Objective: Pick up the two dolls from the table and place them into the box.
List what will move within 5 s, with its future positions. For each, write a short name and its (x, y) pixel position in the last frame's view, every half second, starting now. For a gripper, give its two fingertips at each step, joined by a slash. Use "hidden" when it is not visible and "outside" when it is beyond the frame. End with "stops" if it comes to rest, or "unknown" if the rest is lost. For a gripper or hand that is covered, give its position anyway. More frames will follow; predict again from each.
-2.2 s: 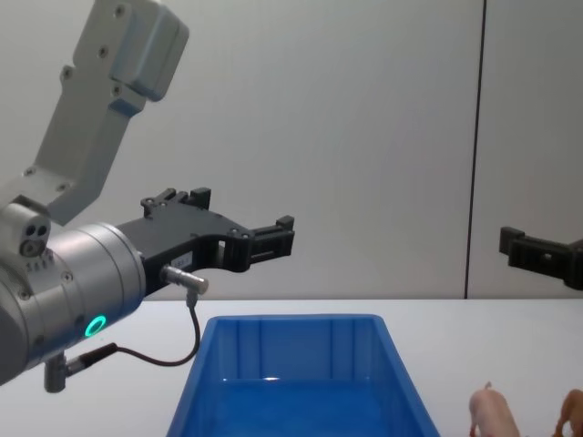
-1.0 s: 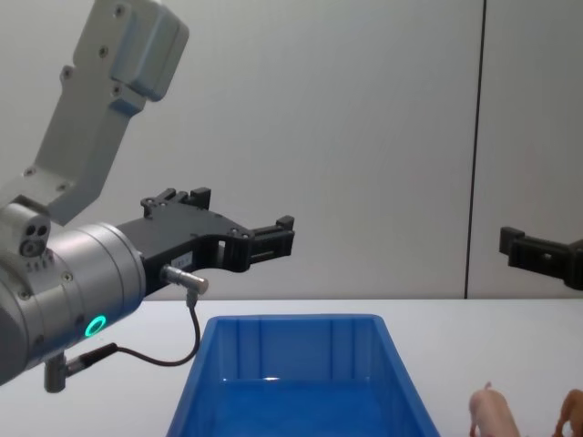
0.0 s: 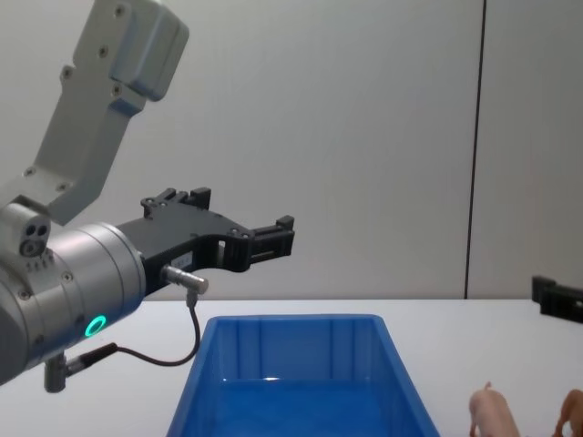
brown toy animal: (579, 420) (579, 420) (579, 420) (576, 421) (570, 393) (519, 361) (438, 339) (357, 318) (305, 350) (260, 394) (251, 403)
robot's right gripper: (536, 293)/outside (550, 349)/outside (549, 404)/outside (555, 429)/outside (559, 407)/outside (523, 319)/(558, 310) (444, 274)/(475, 265) (343, 277)/(372, 268) (285, 296)/(340, 281) (314, 298)/(379, 281) (382, 305)/(454, 286)

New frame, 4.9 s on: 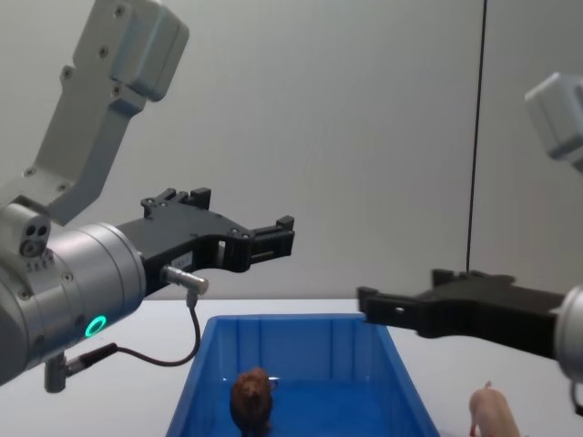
pink toy pig: (495, 419) (495, 419) (495, 419) (495, 419) (496, 418) (503, 416) (510, 413) (477, 376) (434, 331) (391, 286) (366, 337)
robot's right gripper: (365, 301)/(435, 283) (438, 336)/(515, 316) (470, 388)/(551, 368) (471, 429)/(553, 408) outside/(532, 424) outside/(514, 431) outside/(526, 435) (513, 401)/(543, 394) (466, 335)/(495, 327) (379, 305)/(405, 298) (304, 303)/(344, 294)

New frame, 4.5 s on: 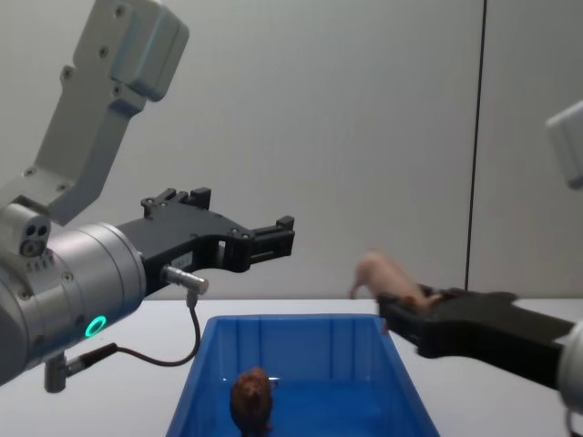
pink toy pig: (391, 286) (366, 337) (341, 387) (326, 418) stops
robot's left gripper: (204, 200)/(282, 228) (204, 200)/(282, 228) (204, 200)/(282, 228) (204, 200)/(282, 228) (204, 200)/(282, 228) (204, 200)/(282, 229) (181, 209)/(259, 235) (131, 245)/(210, 268) (84, 301)/(165, 323) (55, 354)/(139, 375) (40, 399)/(125, 417)
robot's right gripper: (379, 305)/(405, 298) (304, 303)/(344, 294) (306, 315)/(375, 300) (369, 307)/(442, 291) (439, 304)/(517, 289) (464, 303)/(545, 288) (471, 303)/(553, 288) stops

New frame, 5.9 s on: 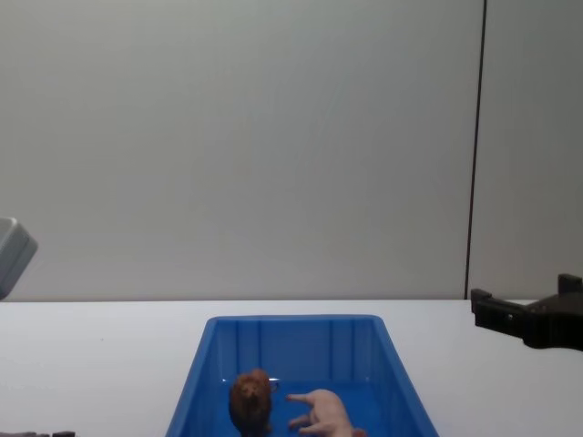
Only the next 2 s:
blue rounded toy: hidden (86, 423) (129, 339) (190, 281) (229, 265)
robot's left gripper: outside (77, 406)/(96, 409) (123, 312)/(136, 315) (187, 256)/(198, 259) (244, 236)/(277, 245)

